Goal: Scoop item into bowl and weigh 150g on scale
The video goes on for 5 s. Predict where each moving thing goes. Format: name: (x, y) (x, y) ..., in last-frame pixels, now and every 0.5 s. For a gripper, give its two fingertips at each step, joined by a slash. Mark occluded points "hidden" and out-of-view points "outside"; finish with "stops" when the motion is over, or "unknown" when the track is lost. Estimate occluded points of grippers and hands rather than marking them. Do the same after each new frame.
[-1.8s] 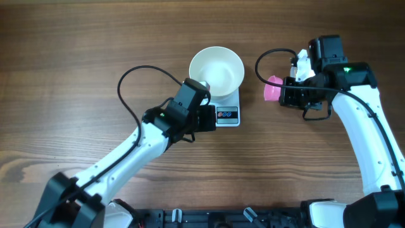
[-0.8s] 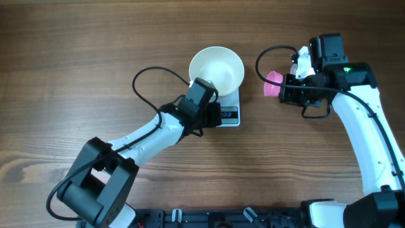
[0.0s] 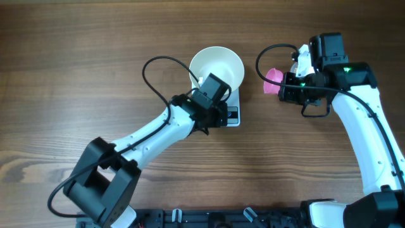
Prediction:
pink scoop: (278, 83) (278, 83) (278, 83) (278, 83) (278, 83) (278, 83) (278, 84) (276, 84) (271, 82) (266, 80) (263, 78)
robot's left gripper: (219, 117)/(219, 117) (225, 106)/(225, 106) (223, 114)/(223, 114) (221, 116)/(221, 116) (221, 115)/(221, 115) (222, 111)/(222, 111) (180, 93)/(187, 93) (94, 96)/(126, 80) (83, 97)/(114, 79) stops
robot's right gripper: (280, 93)/(280, 93) (280, 93)/(280, 93) (280, 93)/(280, 93) (280, 93)/(280, 93) (280, 93)/(280, 93) (280, 93)/(280, 93) (280, 95)/(280, 95) (281, 100)/(281, 100) (275, 98)/(275, 98) (272, 95)/(272, 95) (271, 87)/(271, 87)

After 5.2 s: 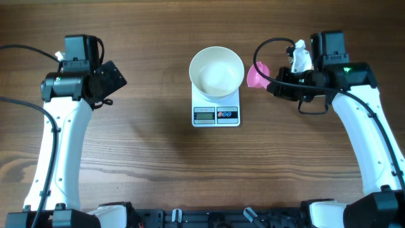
pink scoop: (262, 78) (274, 83) (293, 88) (302, 82) (302, 76) (298, 74) stops
robot's left gripper: (83, 97)/(114, 79) (83, 97)/(114, 79) (83, 97)/(114, 79) (83, 97)/(114, 79) (85, 93)/(115, 74) (145, 83)/(153, 79) (198, 97)/(198, 97) (217, 106)/(217, 106) (221, 109)/(221, 109) (220, 112)/(220, 112) (220, 114)/(220, 114)
robot's right gripper: (268, 88)/(269, 88) (281, 98)/(281, 98) (295, 100)/(295, 100) (304, 91)/(304, 91) (302, 88)/(303, 88) (299, 84)/(299, 84) stops

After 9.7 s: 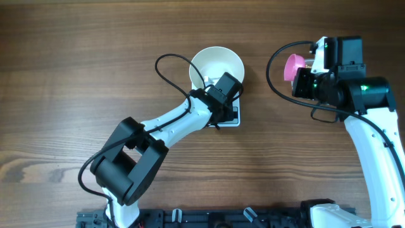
pink scoop: (297, 70) (297, 70) (297, 70) (297, 70) (297, 70) (297, 70) (296, 70) (290, 64) (292, 42) (311, 34) (346, 33)
robot's left gripper: (220, 114)/(220, 114) (220, 114)/(220, 114) (220, 116)/(220, 116) (220, 116)/(220, 116) (218, 117)/(218, 117) (215, 91)/(215, 91) (160, 73)/(161, 72) (89, 95)/(116, 72) stops
robot's right gripper: (298, 81)/(299, 81) (298, 81)/(299, 81) (298, 81)/(299, 81) (298, 81)/(299, 81) (298, 81)/(298, 81) (298, 81)/(298, 81) (297, 81)/(298, 81) (294, 76)/(294, 76) (294, 49)/(294, 49) (311, 46)/(311, 46) (350, 43)/(350, 43)

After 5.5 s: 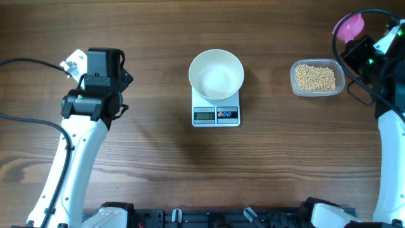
pink scoop: (349, 32) (346, 34) (334, 34) (330, 40) (326, 46) (325, 48) (323, 54) stops
robot's left gripper: (87, 96)/(114, 73) (87, 96)/(114, 73) (87, 96)/(114, 73) (87, 96)/(114, 73) (87, 96)/(114, 73) (87, 96)/(114, 73) (100, 92)/(126, 70) (135, 101)/(165, 98) (146, 111)/(175, 114) (151, 125)/(185, 130) (169, 115)/(202, 120)
robot's right gripper: (349, 43)/(349, 43) (346, 45)/(346, 45) (337, 46)/(337, 46) (330, 59)/(331, 59) (332, 60)/(332, 60) (331, 62)/(331, 62) (329, 67)/(330, 68) stops

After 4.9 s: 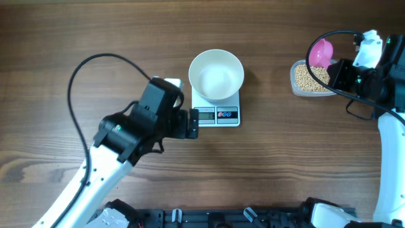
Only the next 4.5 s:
pink scoop: (323, 56) (323, 56) (323, 56) (323, 56) (323, 56) (328, 57) (337, 59) (334, 65) (330, 73) (327, 74)
robot's left gripper: (164, 115)/(198, 119) (175, 113)/(207, 121) (177, 109)/(208, 118) stops
robot's right gripper: (329, 68)/(329, 68) (329, 68)/(329, 68) (329, 68)/(329, 68) (329, 68)/(329, 68) (329, 68)/(329, 68) (329, 68)/(329, 68) (339, 70)/(339, 70) (338, 75)/(338, 75) (333, 81)/(333, 81) (327, 86)/(328, 86)

